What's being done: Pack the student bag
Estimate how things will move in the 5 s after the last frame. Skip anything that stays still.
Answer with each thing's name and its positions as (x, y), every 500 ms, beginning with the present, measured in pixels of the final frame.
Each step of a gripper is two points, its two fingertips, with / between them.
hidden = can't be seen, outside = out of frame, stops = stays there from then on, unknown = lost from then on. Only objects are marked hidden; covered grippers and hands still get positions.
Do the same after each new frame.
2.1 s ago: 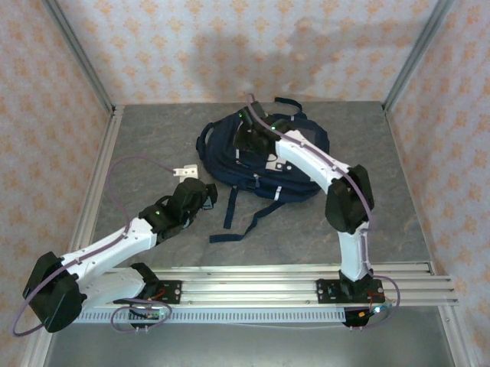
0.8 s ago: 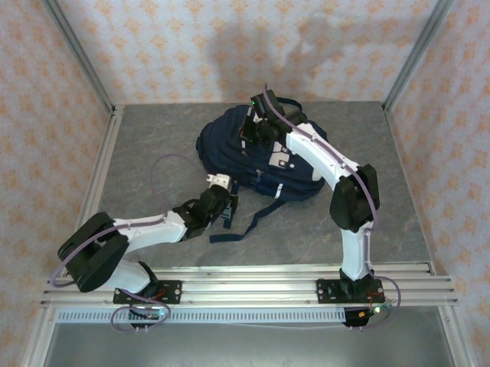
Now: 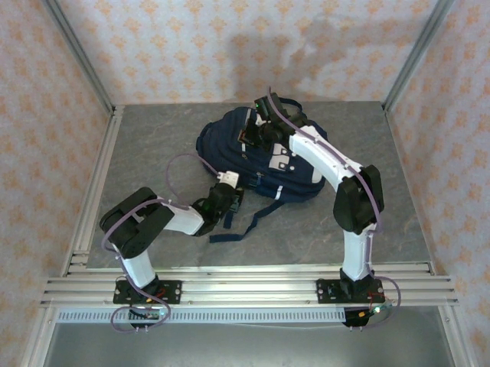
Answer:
navy blue backpack: (263, 154) (263, 154) (263, 156) (264, 157) (265, 157) (265, 157) (265, 157) (265, 156) (266, 155) (271, 154) (273, 155)
robot's left gripper: (227, 186)/(239, 189) (234, 184)/(234, 184) (231, 186)/(231, 186) (245, 197)/(245, 197) (220, 196)/(231, 199) (219, 195)/(229, 198) (230, 188)/(230, 188) (231, 189)/(231, 189) (230, 191)/(230, 191) (224, 188)/(224, 188) (240, 198)/(250, 203)
robot's right gripper: (241, 140)/(241, 140) (242, 140)/(242, 140) (245, 141)/(256, 144) (289, 168)/(293, 173) (273, 173)/(283, 179) (269, 175)/(278, 180) (271, 188)/(277, 193) (280, 189)/(286, 203) (289, 194)/(289, 194) (310, 192)/(311, 192) (310, 192)/(310, 192)

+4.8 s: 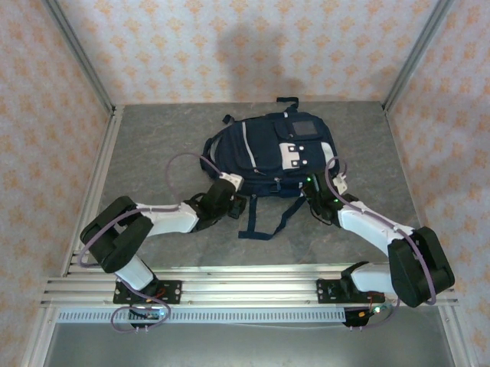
navy blue backpack: (273, 155) (272, 155) (271, 155) (271, 155) (273, 155) (274, 155) (276, 158) (276, 160) (274, 159) (277, 161) (281, 165)
robot's left gripper: (234, 196)/(242, 199) (243, 199)/(259, 205) (247, 195)/(260, 199) (248, 193)/(248, 193) (238, 195)/(238, 195) (240, 200)/(240, 200) (256, 213)/(256, 213) (261, 217)/(261, 217) (263, 216)/(263, 216) (257, 214)/(257, 214) (250, 210)/(250, 210)
robot's right gripper: (311, 190)/(311, 190) (310, 192)/(310, 192) (309, 192)/(309, 192) (307, 192)/(307, 192) (312, 191)/(312, 191) (320, 177)/(324, 182) (306, 193)/(312, 204) (286, 201)/(292, 214) (279, 198)/(279, 198) (283, 198)/(283, 198) (297, 204)/(297, 204)

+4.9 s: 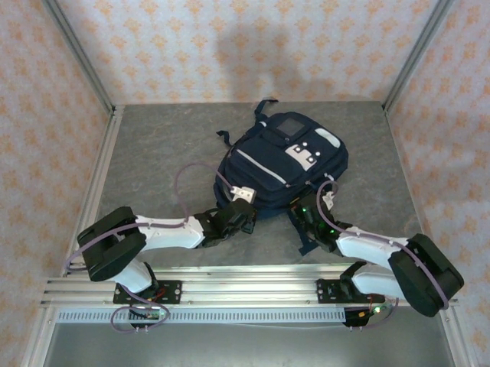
navy blue backpack: (281, 164) (283, 166) (283, 160) (283, 159) (284, 159) (284, 160) (285, 162) (288, 164) (289, 167) (289, 170) (289, 171)
robot's left gripper: (251, 210)/(251, 210) (242, 210)/(242, 210) (247, 213)/(247, 213) (259, 214)/(259, 214) (260, 215)/(260, 215) (259, 215)/(259, 215) (248, 210)/(248, 210) (263, 217)/(263, 217) (286, 228)/(286, 228) (289, 230)/(289, 230) (274, 226)/(274, 226)
robot's right gripper: (296, 202)/(296, 202) (298, 205)/(298, 205) (301, 194)/(303, 196) (305, 185)/(314, 194) (292, 196)/(296, 205) (296, 198)/(296, 198) (298, 199)/(299, 199) (313, 199)/(316, 203) (314, 207)/(320, 220) (309, 213)/(309, 213) (310, 213)/(310, 213)

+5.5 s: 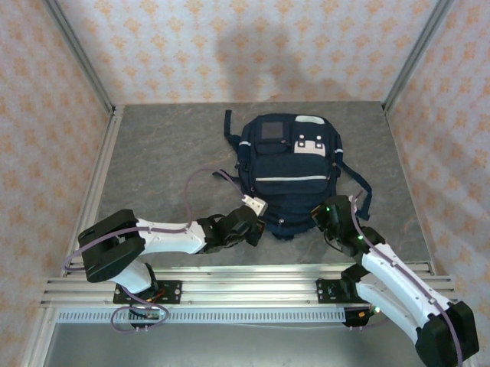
robot's left gripper: (263, 224)/(263, 224) (261, 220)/(270, 225) (270, 225)/(282, 228) (276, 224)/(283, 226) (276, 224)/(282, 226) (274, 224)/(274, 224) (263, 219)/(263, 219) (269, 220)/(269, 220) (298, 230)/(298, 230) (303, 231)/(303, 231) (295, 230)/(295, 230)
robot's right gripper: (317, 212)/(317, 212) (315, 212)/(315, 212) (314, 212)/(314, 212) (313, 211)/(313, 212) (312, 211)/(312, 211) (311, 211)/(311, 211) (313, 210)/(313, 211) (317, 201)/(323, 209) (324, 202)/(330, 212) (315, 210)/(318, 221) (317, 216)/(318, 216)

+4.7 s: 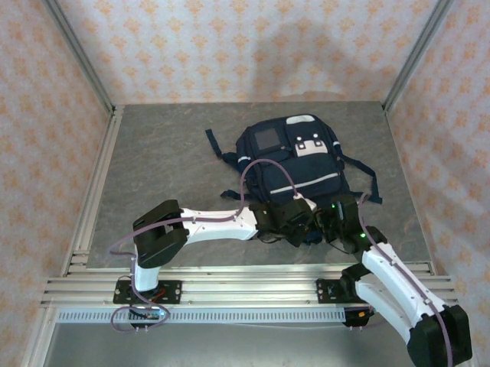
robot's left gripper: (302, 231)/(302, 231) (289, 227)/(289, 227) (274, 222)/(274, 222) (270, 222)/(270, 222) (270, 222)/(270, 222) (270, 222)/(270, 222) (273, 224)/(273, 224) (270, 224)/(276, 227) (274, 225)/(274, 225) (263, 214)/(263, 214) (251, 201)/(251, 201)
robot's right gripper: (315, 215)/(316, 216) (318, 216)/(318, 216) (323, 215)/(323, 215) (321, 204)/(328, 216) (296, 210)/(302, 224) (302, 216)/(302, 217) (304, 217)/(304, 217) (304, 217)/(304, 218) (304, 217)/(304, 217) stops

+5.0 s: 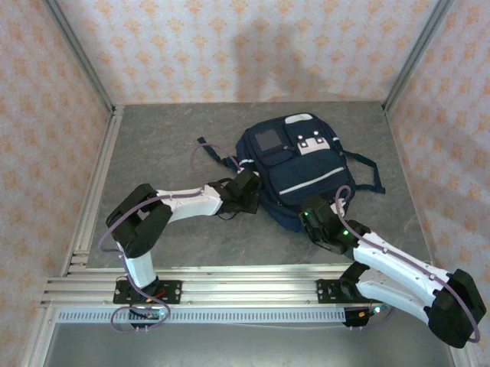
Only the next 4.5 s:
navy blue backpack: (296, 171) (275, 169) (258, 169) (253, 175) stops
robot's left gripper: (251, 201)/(251, 201) (224, 198)/(224, 198) (183, 188)/(209, 181) (172, 184)/(200, 177) (162, 174)/(192, 171) (136, 176)/(166, 173) (135, 179)/(163, 175) (152, 176)/(179, 175) (151, 171)/(178, 170) (149, 170)/(176, 169)
robot's right gripper: (305, 213)/(305, 213) (274, 212)/(274, 212) (259, 215)/(259, 215) (229, 214)/(237, 220) (231, 201)/(257, 207) (277, 173)/(310, 165) (327, 171)/(356, 175) (333, 168)/(360, 175) stops

